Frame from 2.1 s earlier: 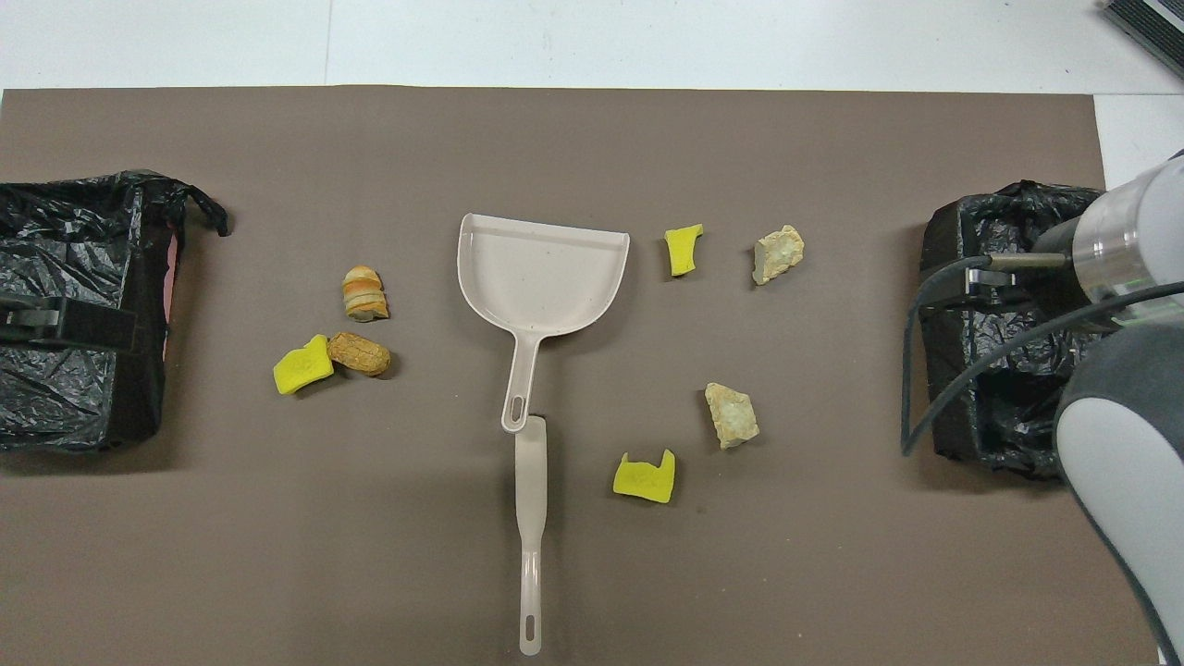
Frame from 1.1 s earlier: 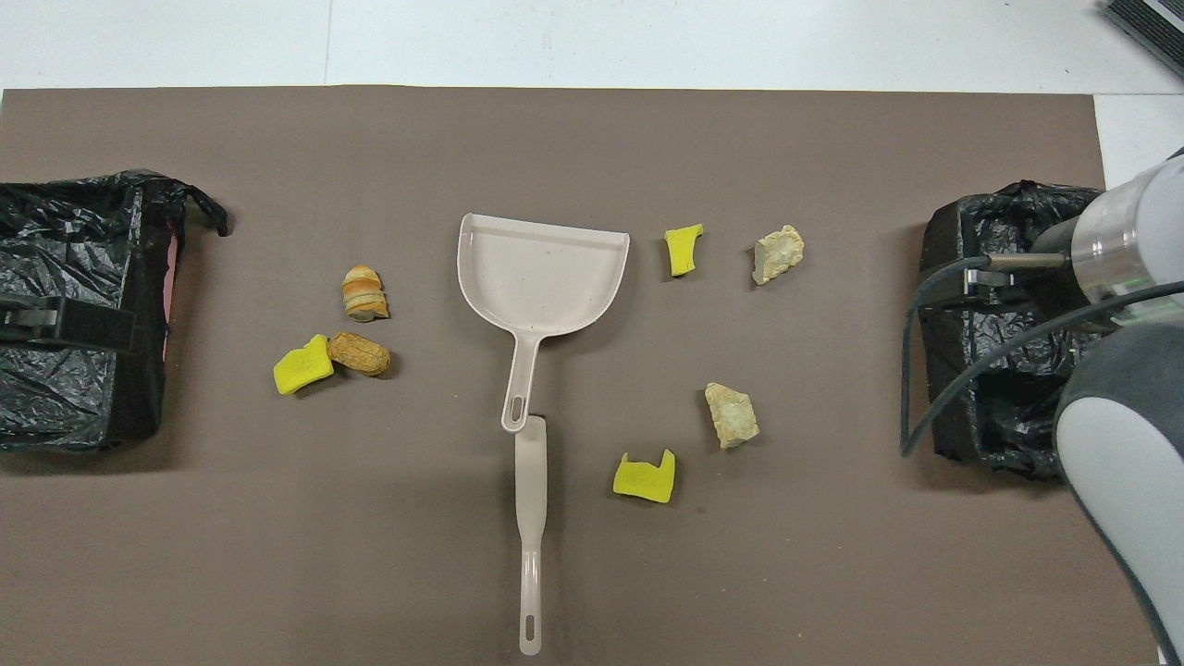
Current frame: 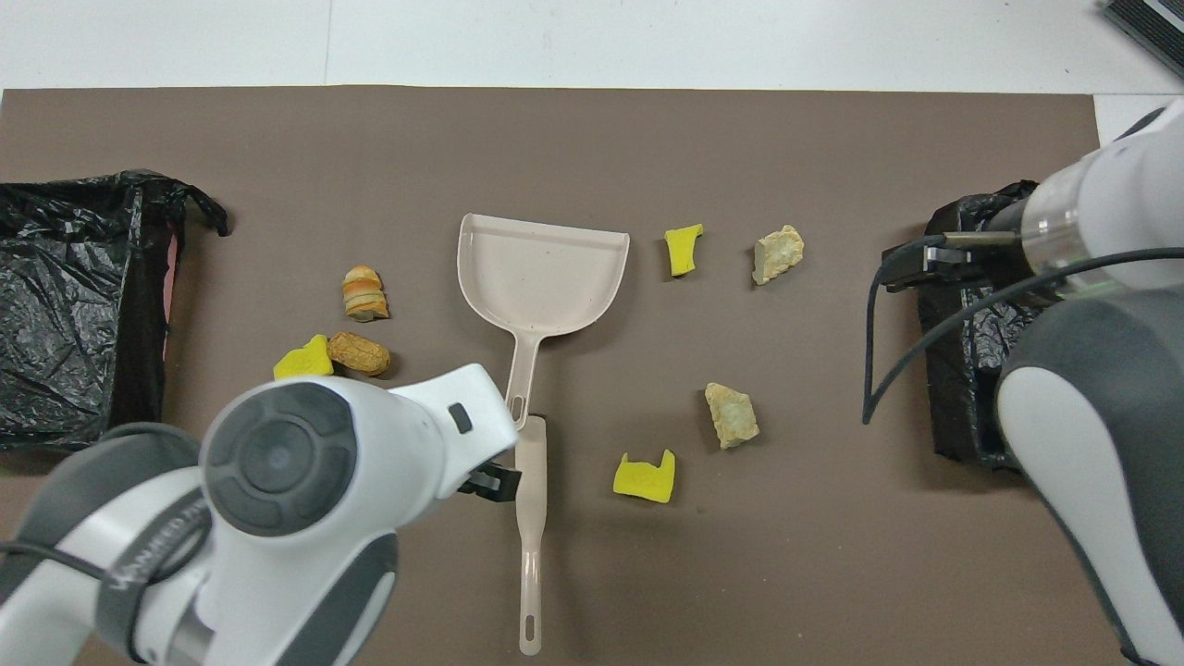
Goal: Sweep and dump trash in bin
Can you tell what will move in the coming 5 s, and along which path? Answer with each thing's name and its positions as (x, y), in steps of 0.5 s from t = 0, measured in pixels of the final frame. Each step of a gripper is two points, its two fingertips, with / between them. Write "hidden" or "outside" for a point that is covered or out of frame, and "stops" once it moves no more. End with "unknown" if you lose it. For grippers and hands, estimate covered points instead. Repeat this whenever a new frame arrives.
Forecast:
beige hand brush: (531, 525) (531, 525) (531, 525) (531, 525) (529, 524) (460, 495) (324, 400) (281, 366) (261, 348) (256, 376) (263, 397)
robot's left gripper: (484, 466)/(401, 442) (545, 539)/(475, 513) (559, 567)/(493, 544) (543, 561)/(510, 550) (495, 551)/(477, 544) (380, 526)/(360, 517) (308, 436)/(287, 432) (261, 382)/(241, 381) (256, 389)/(236, 388) (242, 410)/(222, 412) (295, 439)/(275, 443)
robot's right gripper: (993, 285)/(894, 280) (880, 275)/(791, 269) (806, 269)/(725, 263) (747, 282)/(669, 277) (649, 300)/(574, 297) (575, 326)/(509, 326) (561, 351)/(503, 354) (553, 361)/(515, 363) (545, 352)/(522, 356) (577, 323)/(556, 336) (598, 310)/(584, 329)

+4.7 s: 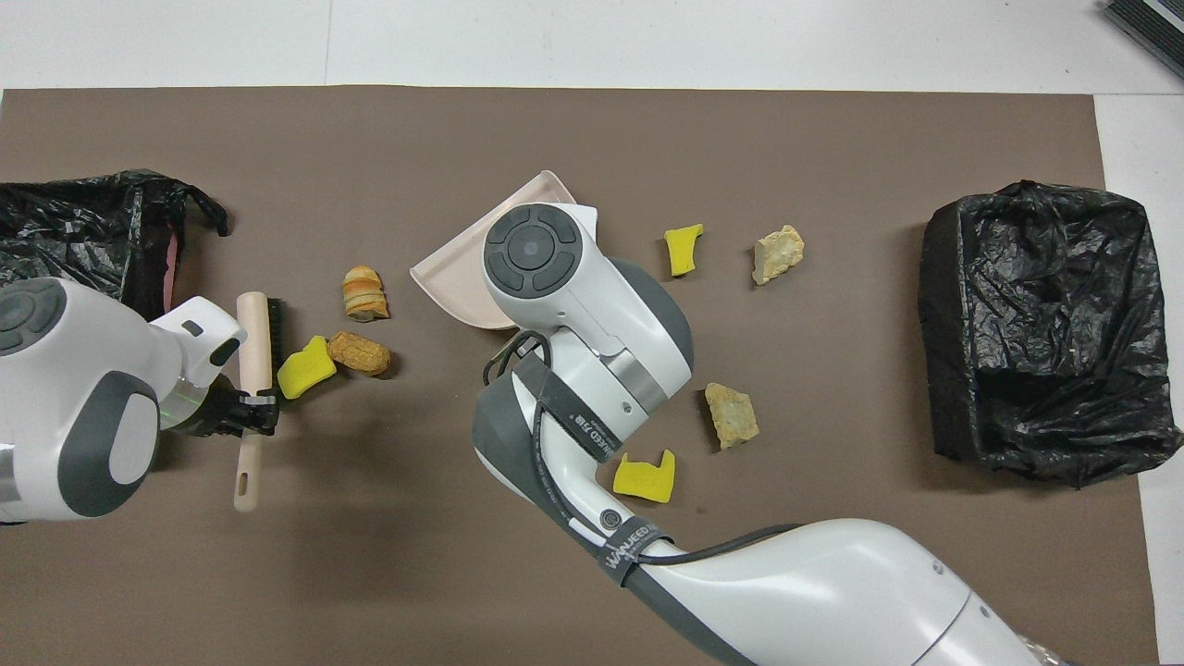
beige dustpan: (524, 270) (525, 279) (545, 294) (557, 298) (571, 298) stops
beige hand brush: (253, 390) (271, 400) (322, 406) (343, 405) (406, 402) (466, 396) (486, 376) (357, 280) (323, 275) (394, 343) (462, 380)
orange-striped bread piece: (364, 292) (364, 292) (364, 292) (364, 292) (376, 285) (383, 281) (383, 281) (383, 281) (383, 281) (439, 284) (506, 285)
brown nugget: (361, 353) (367, 347) (394, 341) (406, 336) (457, 323) (516, 317) (561, 318) (561, 318) (561, 318) (561, 321) (575, 319)
yellow sponge scrap: (305, 366) (318, 368) (356, 370) (373, 366) (443, 363) (508, 362) (545, 361) (542, 359) (542, 359) (542, 362) (553, 357)
robot's left gripper: (260, 422)/(239, 425) (329, 445)/(308, 449) (356, 442)/(336, 446) (368, 427)/(348, 431) (430, 433)/(411, 435) (507, 433)/(488, 435) (481, 396)/(461, 398) (367, 319)/(346, 318) (315, 334)/(295, 332) (395, 385)/(375, 384) (508, 425)/(488, 424)
robot's right gripper: (583, 319)/(564, 335) (604, 306)/(591, 326) (626, 294)/(619, 316) (645, 276)/(645, 299) (654, 272)/(657, 295) stops

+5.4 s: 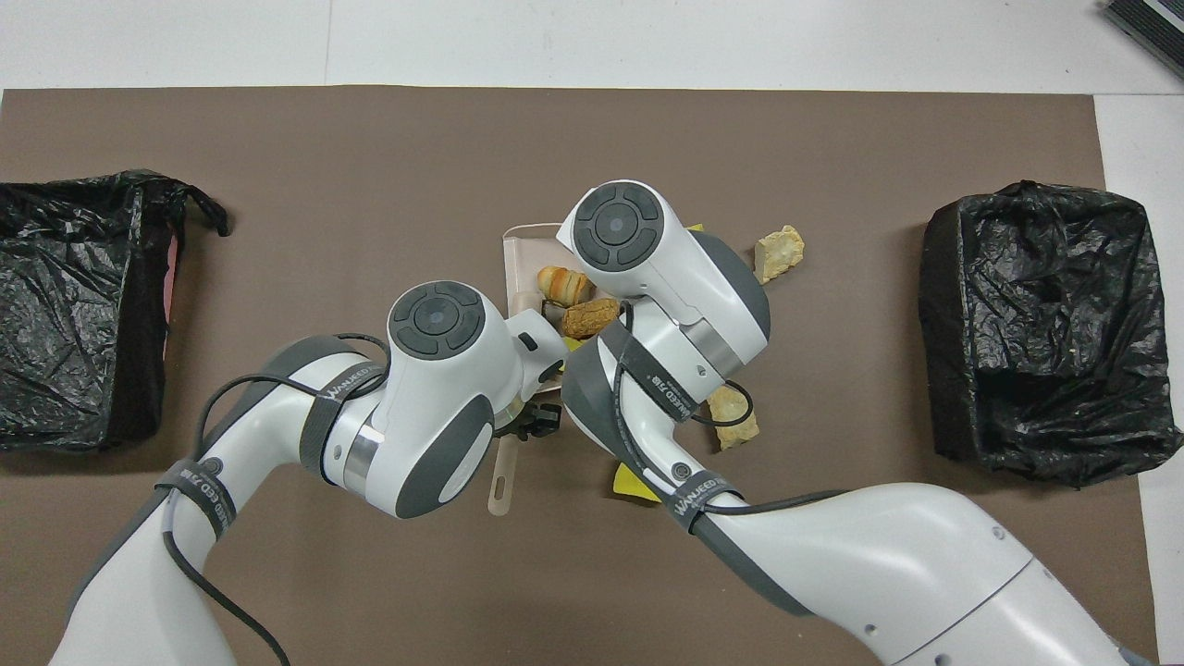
beige dustpan: (579, 302) (579, 302) (580, 300) (604, 283) (666, 250) (805, 229) (1046, 239) (1123, 286) (1126, 313) (1131, 318) (1131, 294)
beige hand brush: (516, 401) (471, 416) (428, 443) (462, 498) (511, 544) (509, 539) (503, 525) stops
orange-striped bread piece: (564, 285) (564, 285) (566, 283) (591, 262) (653, 226) (787, 206) (1026, 218) (1107, 264) (1080, 289) (1043, 303) (1042, 309)
brown nugget: (590, 316) (590, 316) (592, 315) (616, 300) (678, 270) (817, 254) (1062, 268) (1143, 311) (1089, 330) (1008, 312) (989, 294)
yellow sponge scrap: (564, 352) (564, 352) (566, 350) (589, 336) (646, 308) (779, 292) (1020, 305) (1102, 348) (1102, 371) (1085, 377) hidden
robot's left gripper: (518, 427)/(499, 425) (484, 422)/(463, 421) (438, 492)/(415, 493) (480, 555)/(459, 557) (522, 576)/(502, 578) (522, 562)/(502, 564) (520, 532)/(470, 539) (473, 419)/(403, 429) (353, 375)/(275, 376) (240, 351)/(155, 351) (155, 338)/(56, 337)
robot's right gripper: (658, 277)/(661, 300) (658, 275)/(661, 298) (660, 273)/(663, 296) (674, 262)/(677, 286) (781, 228)/(779, 256) (950, 201)/(947, 231) outside outside outside outside outside

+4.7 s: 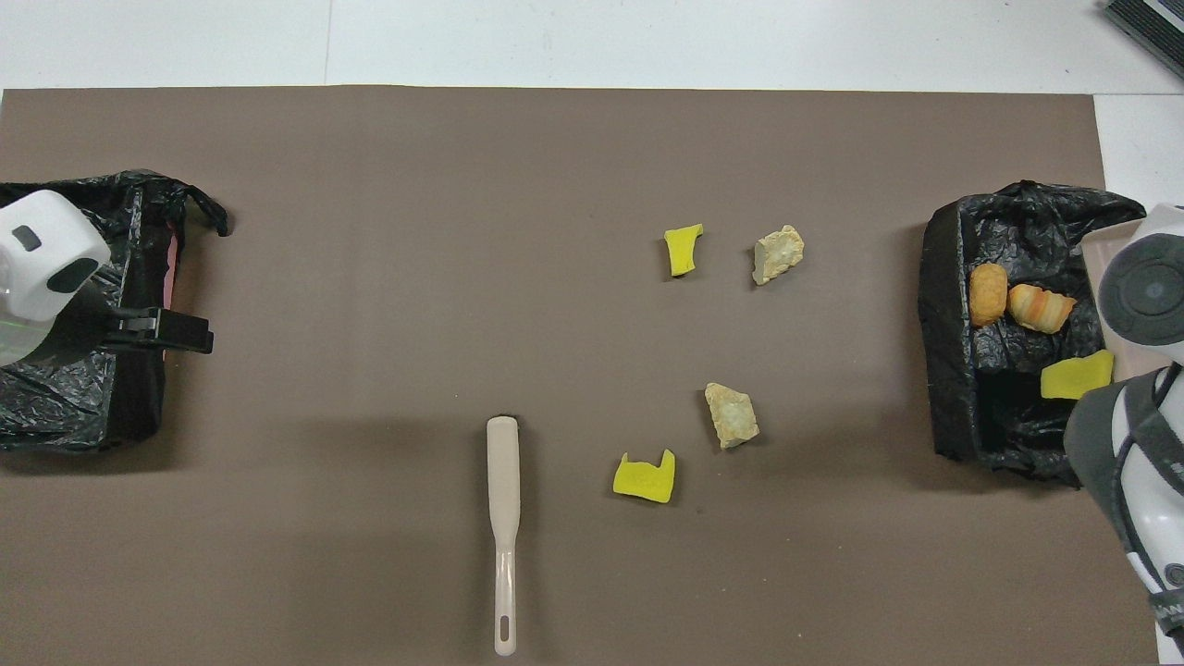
beige dustpan: (1140, 314) (1122, 274) (1031, 224) (851, 185) (668, 173) (582, 209) (531, 245) (509, 254) stops
yellow sponge scrap: (1077, 376) hidden hidden (1062, 409) stops
robot's left gripper: (199, 339)/(112, 340) (116, 342)/(7, 340) (115, 349)/(5, 345) (114, 357)/(4, 354) (114, 357)/(4, 354) (114, 357)/(4, 354) (120, 355)/(6, 348) (122, 352)/(8, 345) (106, 351)/outside stops
robot's right gripper: outside outside outside (945, 243)/(919, 263) (690, 253)/(664, 258) (571, 299)/(547, 300) (527, 332)/(505, 333) (521, 332)/(498, 333) (533, 312)/(497, 312) (596, 265)/(534, 258) (779, 233)/(695, 208)

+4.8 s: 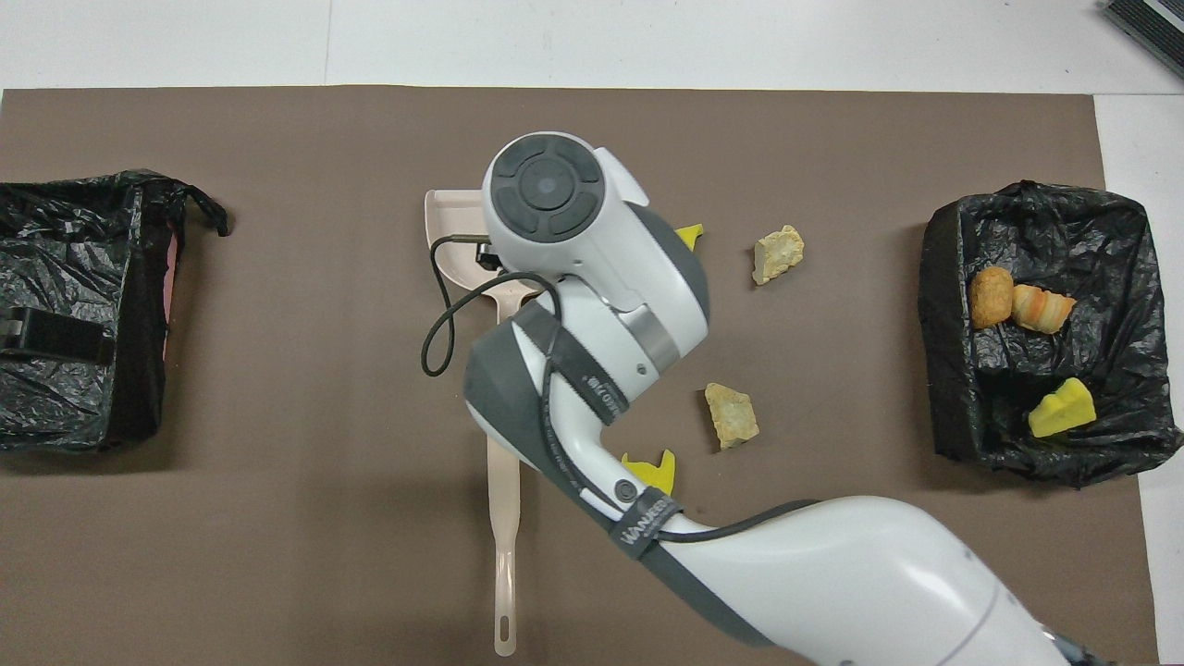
beige hand brush: (503, 525) (503, 525) (503, 525) (503, 525) (503, 525) (503, 525) (503, 526) (504, 527) (528, 535) (582, 545) (682, 524)
robot's left gripper: (98, 350)/outside (98, 350)/outside (98, 350)/outside (98, 350)/outside (98, 350)/outside (117, 346)/(2, 340) (314, 263)/(224, 245) (492, 290)/(418, 274) (536, 362)/(469, 344) (534, 353)/(468, 337) (533, 345)/(467, 329)
robot's right gripper: (712, 238)/(633, 219) (895, 234)/(802, 208) (877, 315)/(777, 294) (694, 424)/(600, 409) (573, 505)/(492, 491) (538, 559)/(467, 550) (532, 567)/(474, 561) (517, 577)/(493, 575) (534, 585)/(514, 583) (644, 598)/(624, 594) (735, 568)/(715, 560)

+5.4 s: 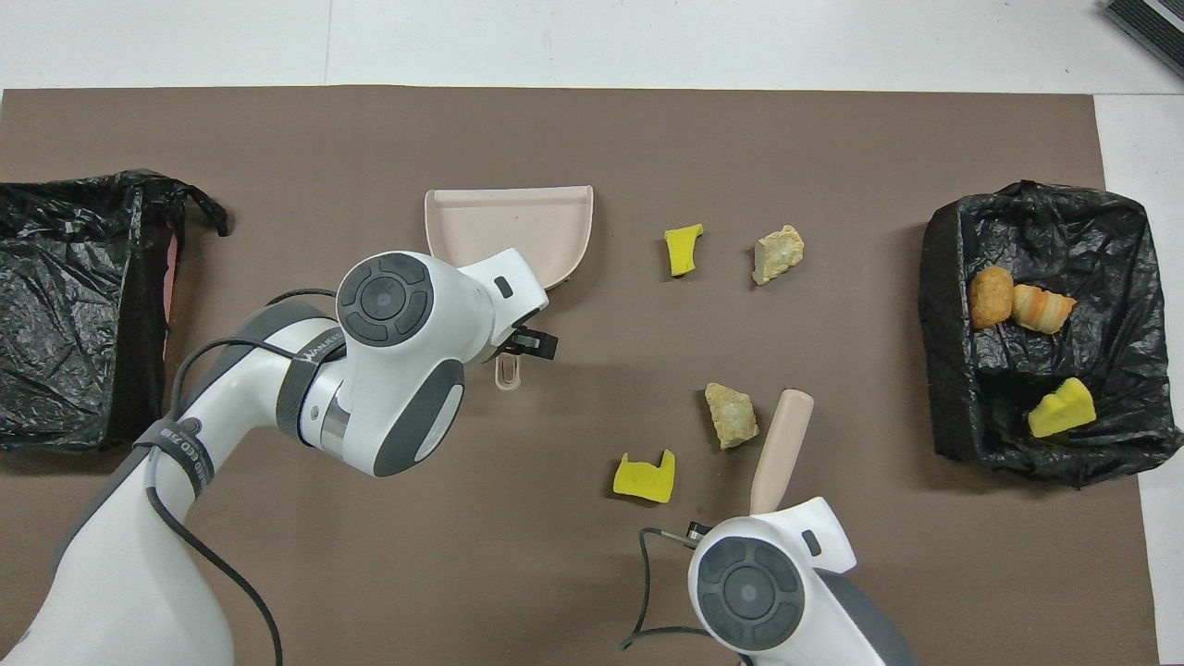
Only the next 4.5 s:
beige dustpan: (509, 257) (510, 257) (515, 254) (506, 243) (468, 245) (430, 317) (479, 376) stops
beige hand brush: (766, 498) (771, 456) (682, 399) (646, 405) (652, 428) (660, 512) (625, 559) (624, 540) (607, 420) (559, 410)
pale bread chunk: (731, 414) (723, 409) (649, 367) (617, 368) (624, 369) (639, 370) (633, 368) (630, 367) (615, 345) (569, 321)
notched yellow sponge scrap: (644, 477) (644, 477) (644, 477) (644, 477) (644, 477) (644, 477) (644, 477) (631, 461) (587, 388) (527, 381)
robot's left gripper: (530, 342)/(469, 328) (509, 335)/(476, 326) (491, 326)/(468, 318) (430, 286)/(413, 268) (319, 288)/(313, 264) (344, 358)/(342, 334) (380, 394)/(379, 370) stops
robot's right gripper: (773, 535)/(753, 528) (748, 489)/(729, 484) (677, 457)/(658, 455) (650, 462)/(630, 460) (673, 526)/(652, 522) (660, 625)/(641, 614) (605, 618)/(590, 604) (597, 508)/(581, 496) (560, 461)/(543, 452) (534, 471)/(515, 467)

